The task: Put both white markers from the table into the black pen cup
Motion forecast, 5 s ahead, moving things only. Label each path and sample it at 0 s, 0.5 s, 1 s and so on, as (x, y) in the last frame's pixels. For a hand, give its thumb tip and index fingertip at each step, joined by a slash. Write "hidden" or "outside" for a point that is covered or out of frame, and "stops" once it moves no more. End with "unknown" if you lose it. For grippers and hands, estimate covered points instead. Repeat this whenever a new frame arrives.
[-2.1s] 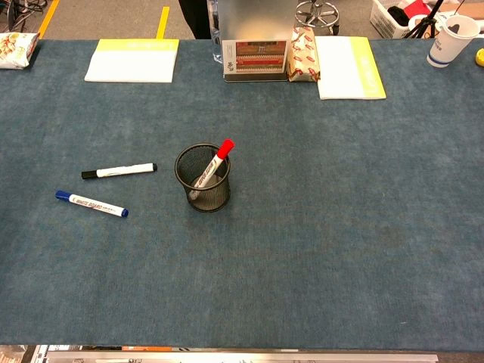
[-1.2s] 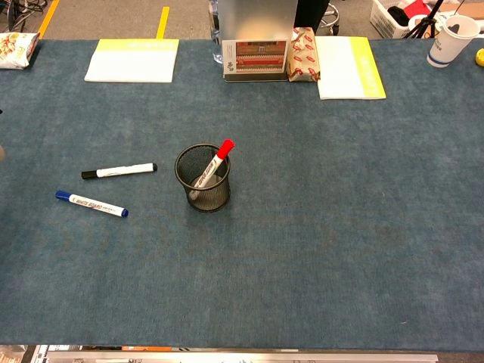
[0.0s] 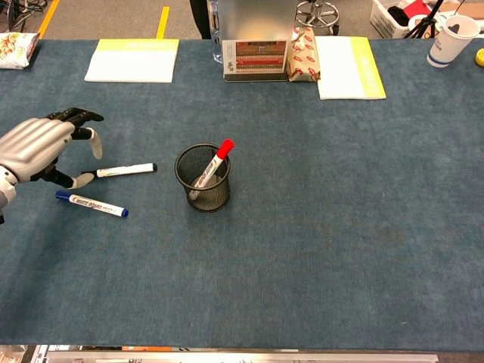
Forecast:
white marker with black cap: (119, 171) (119, 171) (119, 171) (119, 171) (119, 171) (119, 171) (119, 171) (119, 172) (121, 168) (125, 145) (133, 114)
five-fingered robot hand: (92, 175)/(99, 157) (107, 175)/(114, 157) (123, 175)/(129, 158) (131, 177)/(138, 159) (132, 177)/(138, 160) (130, 177)/(136, 160) (129, 179)/(133, 163) (130, 178)/(132, 165) (132, 173)/(133, 160) (137, 150)/(137, 136) (144, 119)/(141, 102)

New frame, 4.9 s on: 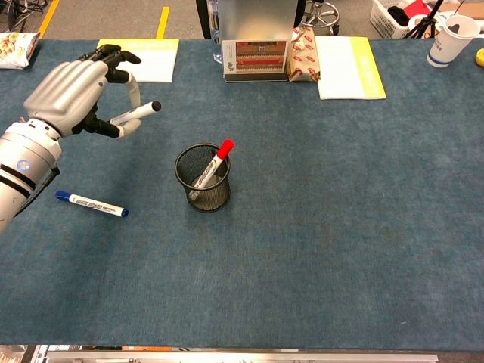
white marker with black cap: (127, 117) (160, 105) (188, 97) (198, 101) (204, 115) (210, 128) (213, 148) (212, 170) stops
five-fingered robot hand: (139, 122)/(137, 106) (168, 108)/(163, 90) (194, 99)/(188, 82) (204, 101)/(196, 86) (209, 115)/(202, 101) (215, 126)/(208, 113) (216, 130)/(212, 113) (201, 131)/(204, 107) (159, 140)/(168, 115) (101, 166)/(119, 151) (92, 193)/(112, 178)

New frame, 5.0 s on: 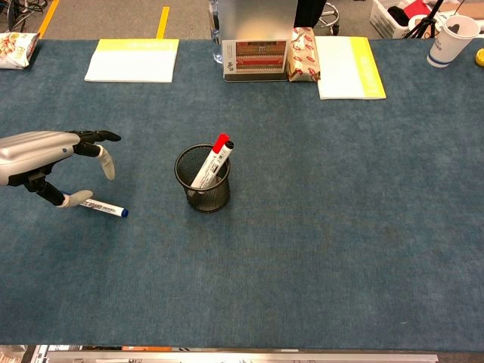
five-fingered robot hand: (92, 193)/(112, 178) (93, 206)/(113, 192) (95, 208)/(114, 192) (91, 210)/(110, 193) (88, 213)/(106, 197) (89, 214)/(106, 200) stops

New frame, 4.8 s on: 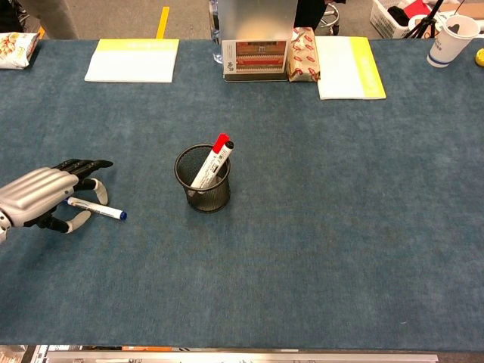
white marker with blue cap: (90, 206) (90, 206) (90, 206) (90, 207) (89, 208) (89, 208) (96, 198) (111, 168) (128, 131) (148, 107) (180, 124)
five-fingered robot hand: (90, 213)/(104, 203) (91, 211)/(105, 203) (94, 218)/(109, 200) (96, 217)/(110, 200) (97, 217)/(105, 205) (97, 217)/(102, 206) (103, 205)/(108, 195) (119, 175)/(124, 163) (137, 137)/(139, 123) (157, 110)/(154, 94) (188, 124)/(185, 109)

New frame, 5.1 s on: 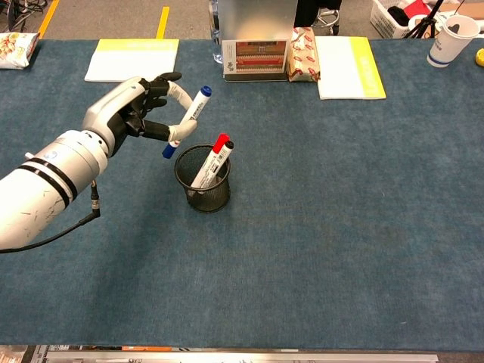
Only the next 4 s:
white marker with blue cap: (187, 123) (208, 114) (219, 117) (221, 128) (217, 134) (206, 179) stops
five-fingered robot hand: (195, 123)/(191, 107) (216, 114)/(211, 99) (227, 117)/(223, 102) (229, 127)/(223, 113) (225, 133)/(219, 119) (221, 129)/(215, 88) (168, 113)/(171, 70) (76, 129)/(92, 85) outside

